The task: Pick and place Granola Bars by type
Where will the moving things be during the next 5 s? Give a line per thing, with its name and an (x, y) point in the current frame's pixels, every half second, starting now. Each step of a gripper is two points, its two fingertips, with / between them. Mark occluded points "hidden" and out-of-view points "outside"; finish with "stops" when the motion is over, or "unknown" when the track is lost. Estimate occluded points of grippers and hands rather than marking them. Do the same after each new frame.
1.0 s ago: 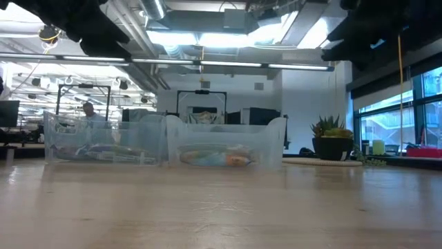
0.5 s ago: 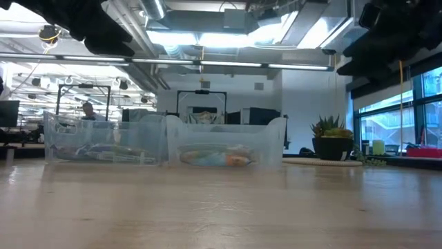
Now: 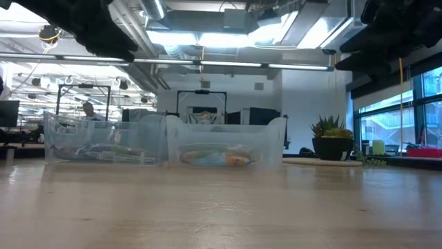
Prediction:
robot's left gripper: (135, 58)/(137, 49) (137, 61)/(136, 52) (128, 64)/(127, 60) (115, 45)/(114, 39) (105, 46)/(104, 37) (110, 63)/(110, 54) (115, 75)/(115, 67) (115, 76)/(116, 69) (115, 73)/(115, 72) stops
robot's right gripper: (340, 51)/(335, 67) (334, 55)/(331, 70) (337, 58)/(334, 72) (341, 54)/(338, 69) (349, 52)/(343, 67) (351, 54)/(345, 68) (352, 55)/(345, 68) (349, 58)/(344, 71) stops

